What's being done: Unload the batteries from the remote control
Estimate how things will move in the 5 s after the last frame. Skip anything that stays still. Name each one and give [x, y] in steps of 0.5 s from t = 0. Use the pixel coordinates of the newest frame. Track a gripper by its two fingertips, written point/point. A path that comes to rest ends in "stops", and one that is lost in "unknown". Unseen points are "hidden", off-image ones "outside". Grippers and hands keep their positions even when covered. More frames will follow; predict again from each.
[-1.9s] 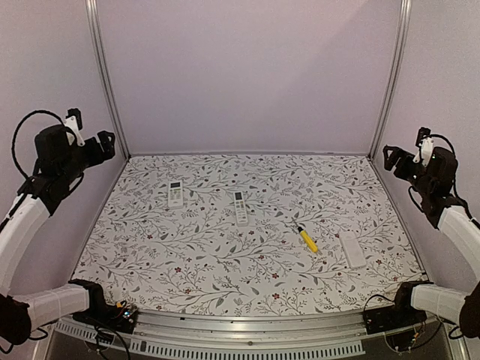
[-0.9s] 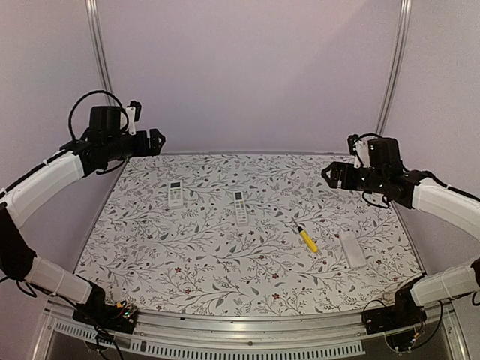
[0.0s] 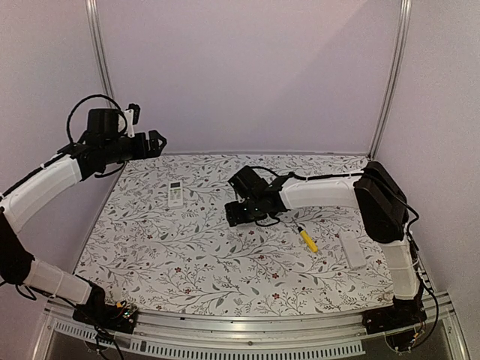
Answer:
slim white remote control: [240, 208] [240, 208] [240, 208] [239, 194] [226, 172] [221, 171] [220, 177] [218, 178] [216, 175] [213, 186] [217, 190]
robot's left gripper: [140, 145]/[166, 142] [140, 144]/[165, 140] [139, 143]/[164, 139] [141, 140]/[165, 138] [178, 138]/[187, 146] [200, 153]/[200, 163] [204, 158]/[202, 163] [206, 162]/[204, 164] [208, 162]/[207, 161] [202, 179]/[204, 173] [200, 181]/[203, 175]
robot's right gripper: [229, 217]/[249, 213] [238, 220]/[254, 217] [239, 219]/[249, 217] [242, 214]/[252, 212] [239, 179]/[244, 177] [238, 190]/[238, 188] [235, 193]/[235, 190] [236, 195]/[236, 192] [235, 191]/[242, 180] [228, 195]/[245, 174] [226, 211]/[241, 190]

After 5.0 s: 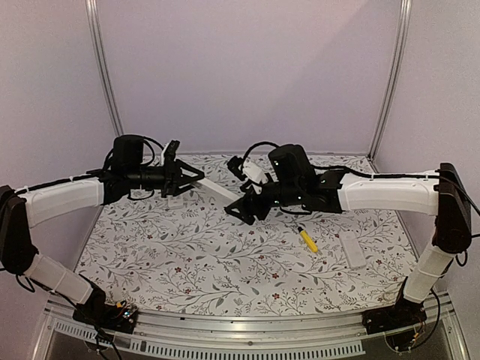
slim white remote control: [217, 191] [215, 193] [213, 193] [224, 186] [236, 189] [235, 194] [234, 199] [235, 203] [228, 187] [224, 177] [227, 182]
small white battery cover: hidden hidden hidden [245, 195] [251, 201] [252, 205] [252, 209] [253, 212] [246, 193] [242, 181] [245, 187]
robot's left gripper: [200, 181]/[203, 175] [199, 184]/[203, 178] [199, 184]/[202, 178] [193, 184]/[203, 171] [200, 173]/[208, 179] [220, 190]/[221, 196] [221, 193]/[220, 196] [222, 196]/[222, 197] [214, 175]/[215, 175] [210, 173]/[211, 173] [215, 178]/[215, 177]
robot's right gripper: [226, 211]/[241, 190] [225, 212]/[235, 197] [226, 207]/[229, 202] [233, 202]/[236, 198] [250, 199]/[251, 197] [249, 207]/[250, 205] [247, 212]/[247, 211] [248, 214]/[247, 211] [268, 185]/[274, 183] [249, 183]/[260, 187] [240, 180]/[248, 183]

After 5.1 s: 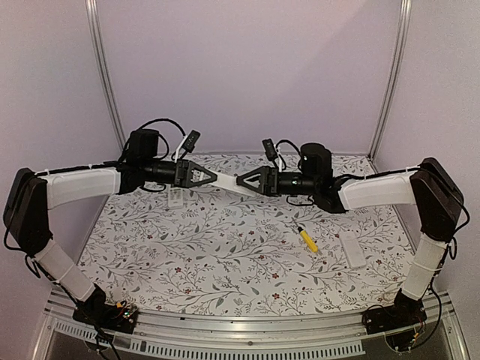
robot's right gripper: [237, 181]/[245, 184] [234, 186]/[240, 188] [235, 187]/[240, 189] [238, 190]/[240, 190] [240, 190]/[242, 190] [248, 190]/[250, 192] stops

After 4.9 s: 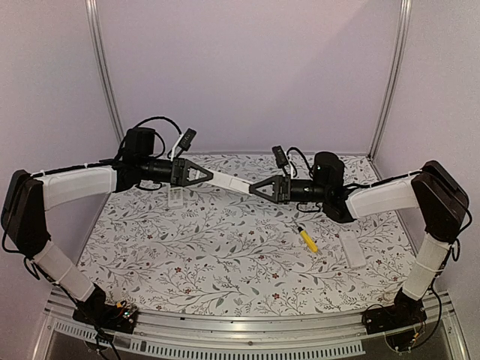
slim white remote control: [225, 182] [225, 182] [226, 185] [227, 192] [229, 200] [237, 217] [244, 234] [244, 242] [241, 245] stops
small white battery cover: [243, 187] [243, 187] [252, 187] [274, 186] [296, 185] [299, 206] [298, 218] stops
robot's left gripper: [211, 176]/[212, 176] [212, 177]/[212, 176] [205, 173]/[206, 172] [200, 173]/[202, 173] [217, 195]/[219, 194] [227, 209]/[228, 208] [235, 229]/[236, 228] [231, 234]/[237, 234] [216, 218]/[232, 222] [176, 169]/[197, 169] [171, 164]/[191, 162]
robot's right gripper: [250, 189]/[251, 190] [249, 188]/[249, 188] [255, 186]/[255, 186] [284, 178]/[284, 178] [301, 185]/[301, 185] [303, 204]/[306, 206] [306, 205]/[314, 209] [307, 203]/[316, 207] [306, 200]/[320, 206] [300, 226]/[315, 225] [303, 240]/[316, 238]

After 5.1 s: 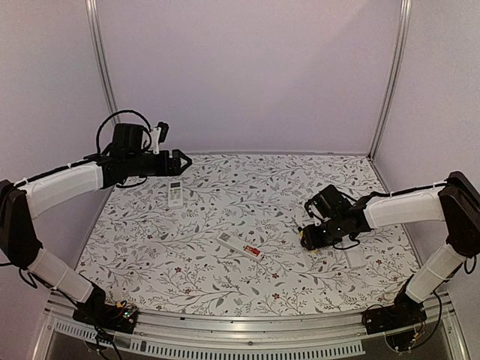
yellow screwdriver: [305, 236] [305, 236] [305, 236] [285, 211] [254, 193] [247, 202] [245, 206] [244, 207] [244, 208] [243, 205] [244, 187]
robot's left gripper: [171, 164]/[191, 162] [171, 165]/[191, 163] [172, 165]/[192, 163] [190, 165]/[205, 167] [218, 174]/[221, 182] [223, 180]/[223, 184] [225, 183]/[224, 185] [225, 185]/[225, 185] [226, 187]/[226, 187] [226, 189]/[226, 189] [220, 172]/[220, 172]
robot's right gripper: [303, 242]/[316, 239] [303, 244]/[313, 242] [306, 245]/[310, 244] [289, 225]/[293, 224] [260, 206]/[262, 205] [253, 214]/[254, 213] [252, 218]/[253, 217] [252, 218]/[252, 217] [251, 220]/[252, 219] [251, 220]/[252, 219] [257, 199]/[266, 192]

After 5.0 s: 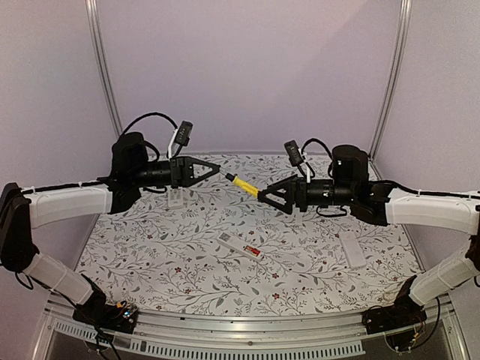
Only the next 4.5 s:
yellow screwdriver: [244, 185] [246, 163] [247, 164] [249, 166] [263, 166] [287, 166] [303, 171] [308, 179] [307, 184] [306, 189]
robot's left gripper: [218, 168]/[218, 168] [212, 145]/[212, 145] [219, 153]/[219, 153] [220, 152]/[220, 152] [222, 154]/[221, 154] [229, 162]/[236, 168] [242, 219]/[252, 226] [235, 231]/[248, 238] [231, 241]/[244, 250] [227, 247]/[239, 260]
robot's right gripper: [259, 196]/[268, 189] [257, 172]/[260, 169] [251, 160]/[252, 158] [247, 166]/[248, 164] [247, 165]/[247, 164] [273, 165]/[274, 166] [309, 172]/[312, 172] [309, 180]/[312, 180] [308, 181]/[310, 181] [305, 184]/[308, 185]

